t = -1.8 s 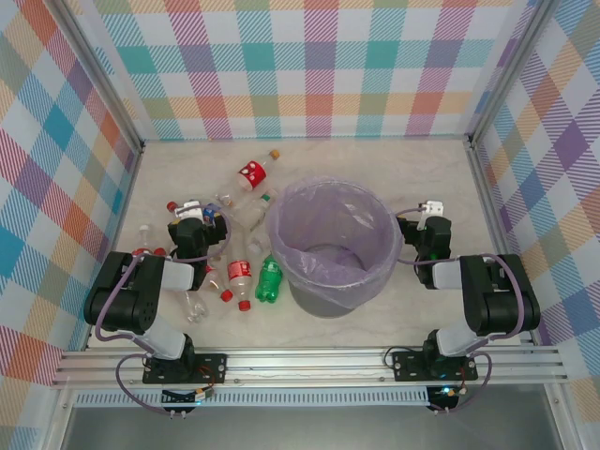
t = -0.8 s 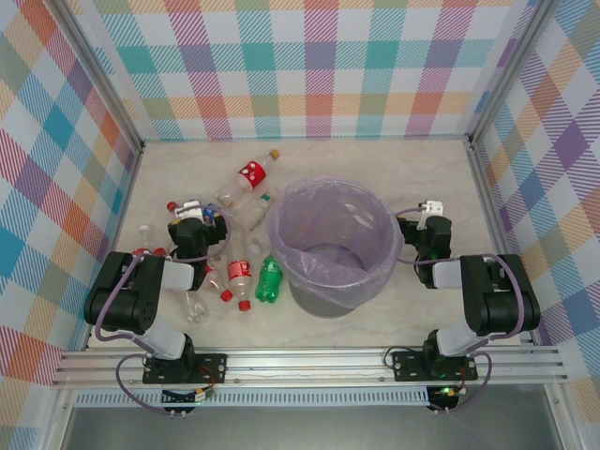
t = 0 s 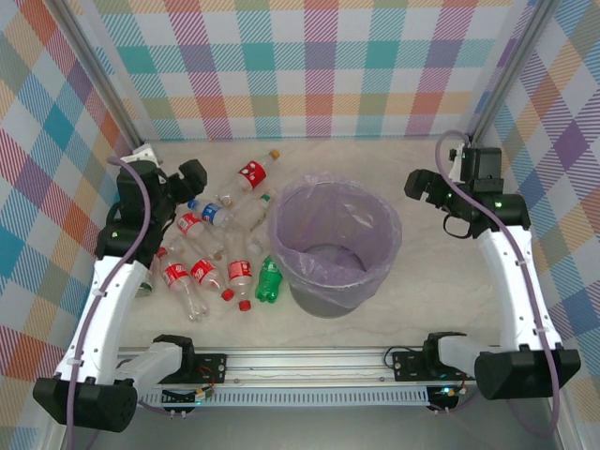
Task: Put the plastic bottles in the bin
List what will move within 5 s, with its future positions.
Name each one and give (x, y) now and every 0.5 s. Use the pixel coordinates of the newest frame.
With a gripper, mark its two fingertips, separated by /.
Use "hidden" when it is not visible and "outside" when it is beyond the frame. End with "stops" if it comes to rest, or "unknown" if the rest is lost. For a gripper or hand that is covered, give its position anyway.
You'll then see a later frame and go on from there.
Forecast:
grey bin with purple liner: (333, 246) (333, 246) (333, 246) (338, 242) (363, 215) (378, 197) stops
robot's left gripper: (167, 181)/(196, 167) (246, 209)/(266, 207) (269, 237)/(284, 234) (279, 234)/(287, 232) (311, 197)/(320, 195) (332, 172)/(350, 171) (299, 148)/(332, 152) (128, 229)/(159, 206) (122, 245)/(147, 227) (131, 253)/(157, 239) (138, 255)/(156, 246)
robot's right gripper: (412, 184)/(447, 195) (379, 212)/(399, 215) (380, 221)/(395, 223) (384, 224)/(392, 225) (411, 201)/(414, 201) (426, 182)/(429, 183) (420, 143)/(452, 153) (419, 161)/(450, 169) (422, 191)/(457, 198) (420, 191)/(453, 197) (424, 201)/(460, 208)

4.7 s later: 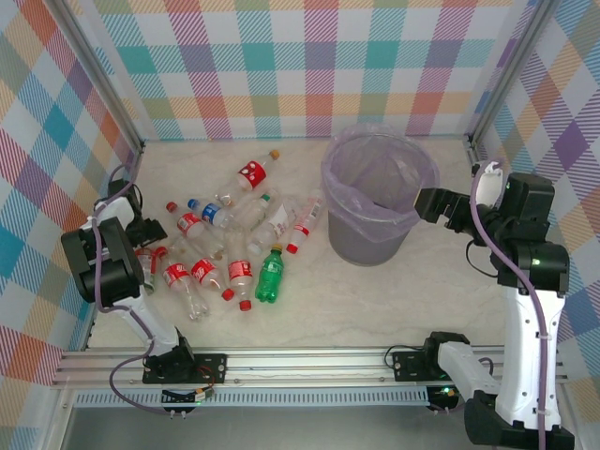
white-capped bottle with red and green label: (144, 261) (144, 252) (147, 241) (201, 193) (271, 170) (303, 168) (316, 162) (378, 132) (401, 144) (395, 157) (379, 178)
robot's left gripper: (133, 254)/(157, 242) (137, 254)/(154, 246) (129, 230)/(145, 220) (194, 171)/(208, 162) (263, 145)/(270, 136) (309, 146)/(316, 137) (315, 136)/(321, 127) (267, 124)/(275, 107) (311, 183)/(317, 174) (323, 186)/(325, 182) (324, 185)/(325, 184)
robot's right gripper: (422, 195)/(456, 202) (424, 200)/(458, 208) (419, 198)/(450, 205) (413, 194)/(435, 196) (316, 189)/(331, 186) (308, 178)/(325, 174) (307, 175)/(321, 172) (349, 148)/(361, 148) (393, 151)/(407, 152) (384, 169)/(397, 168) (378, 172)/(399, 169)

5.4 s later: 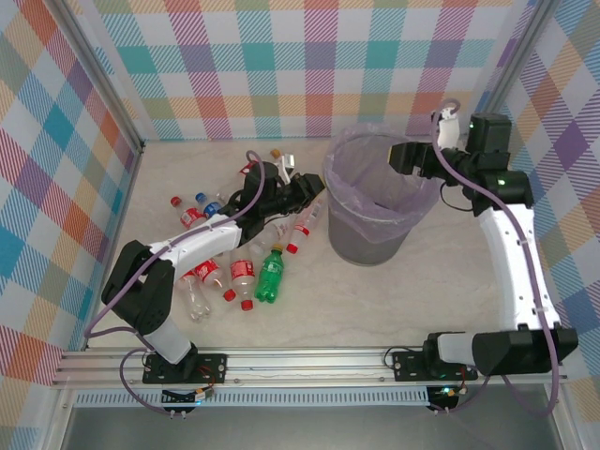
clear cola bottle with red cap: (187, 284) (187, 284) (187, 284) (188, 283) (187, 282) (180, 268) (192, 234) (274, 209) (299, 202) (301, 200) (305, 189)
robot's left gripper: (324, 188)/(327, 184) (269, 176)/(296, 166) (154, 251)/(184, 229) (174, 287)/(190, 263) (177, 291)/(190, 270) (160, 270)/(172, 253) (192, 233)/(202, 220) (286, 201)/(298, 204) (298, 200)/(308, 205) (300, 198)/(310, 203) (287, 194)/(310, 205)
robot's right gripper: (391, 152)/(416, 151) (412, 192)/(437, 201) (413, 206)/(436, 216) (419, 207)/(444, 217) (416, 207)/(440, 217) (413, 206)/(437, 216) (396, 202)/(417, 203) (326, 194)/(348, 187) (302, 182)/(326, 178) (293, 179)/(310, 175) (297, 173)/(311, 170)

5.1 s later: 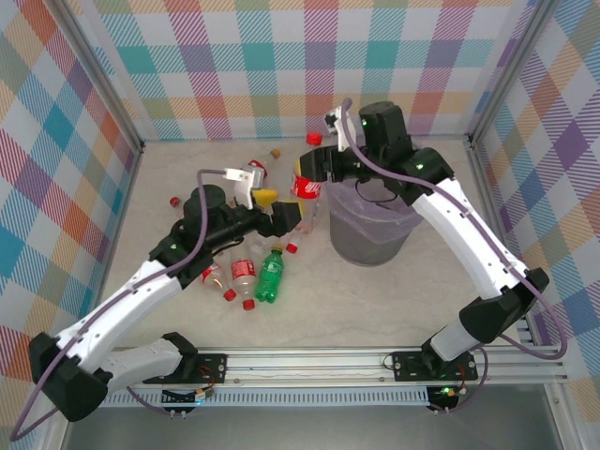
clear cola bottle with red cap: (306, 187) (377, 125) (402, 146) (394, 185) (388, 199) (378, 201) stops
clear cola bottle with red cap: (204, 266) (204, 266) (204, 266) (204, 266) (204, 266) (204, 266) (200, 270) (200, 268) (231, 232) (267, 204) (307, 208)
robot's left gripper: (278, 194)/(303, 204) (208, 254)/(236, 241) (193, 272)/(218, 254) (188, 288)/(212, 267) (192, 290)/(213, 272) (198, 292)/(220, 269) (203, 299)/(220, 278) (202, 296)/(215, 280) (201, 260)/(215, 248) (267, 234)/(282, 231) (298, 230)/(312, 234)
robot's right gripper: (300, 164)/(315, 160) (385, 96)/(403, 96) (402, 118)/(419, 120) (383, 162)/(400, 161) (376, 176)/(402, 175) (372, 168)/(404, 167) (388, 194)/(413, 201) (386, 196)/(409, 204) (412, 201)/(441, 206) (395, 202)/(421, 207) (335, 188)/(361, 189)

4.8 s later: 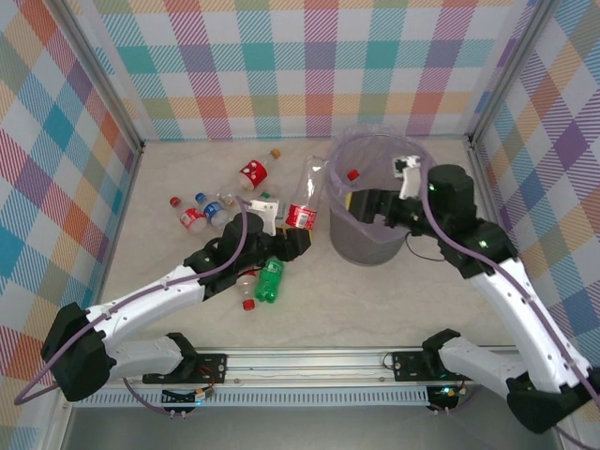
clear cola bottle with red cap: (305, 205) (310, 211) (315, 213) (331, 178) (394, 106) (389, 129) (372, 184) (369, 189) (366, 193) stops
clear cola bottle with red cap: (242, 266) (242, 266) (242, 266) (242, 266) (242, 266) (242, 266) (242, 266) (242, 266) (242, 266) (243, 266) (240, 254)
robot's left gripper: (296, 231)/(310, 233) (299, 231)/(312, 237) (305, 235)/(318, 241) (301, 223)/(326, 233) (233, 248)/(261, 237) (231, 266)/(256, 251) (229, 273)/(253, 258) (227, 277)/(252, 262) (227, 282)/(253, 267) (239, 280)/(258, 268) (236, 276)/(250, 269)
robot's right gripper: (349, 197)/(374, 197) (321, 175)/(346, 174) (319, 172)/(337, 172) (327, 154)/(343, 151) (414, 71)/(436, 71) (391, 93)/(412, 94) (365, 153)/(381, 155) (356, 153)/(382, 157) (382, 150)/(412, 149) (386, 194)/(414, 193) (395, 224)/(424, 224)

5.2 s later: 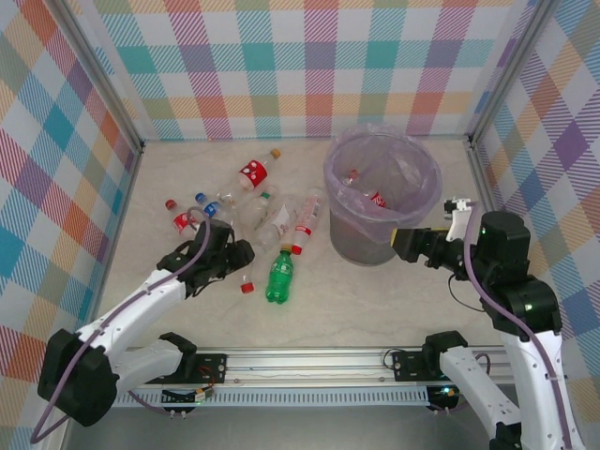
clear cola bottle with red cap: (238, 247) (265, 230) (301, 231) (310, 234) (316, 218) (358, 175) (425, 138) (398, 160) (385, 184) (392, 200) (394, 202)
green soda bottle: (280, 276) (280, 276) (280, 276) (280, 276) (280, 276) (280, 276) (280, 276) (281, 275) (284, 271) (285, 259) (278, 232)
robot's left gripper: (233, 259)/(247, 252) (265, 241)/(278, 239) (302, 244)/(313, 249) (308, 245)/(319, 251) (298, 233)/(323, 249) (236, 242)/(266, 245) (246, 271)/(274, 272) (258, 280)/(282, 281) (265, 284)/(285, 286) (269, 276)/(288, 278) (258, 243)/(278, 245)
robot's right gripper: (394, 230)/(421, 229) (338, 211)/(363, 205) (310, 196)/(336, 192) (310, 191)/(329, 189) (312, 182)/(327, 181) (362, 113)/(385, 108) (439, 86)/(469, 85) (396, 113)/(419, 111) (378, 151)/(397, 151) (387, 149)/(413, 150) (380, 154)/(408, 153)

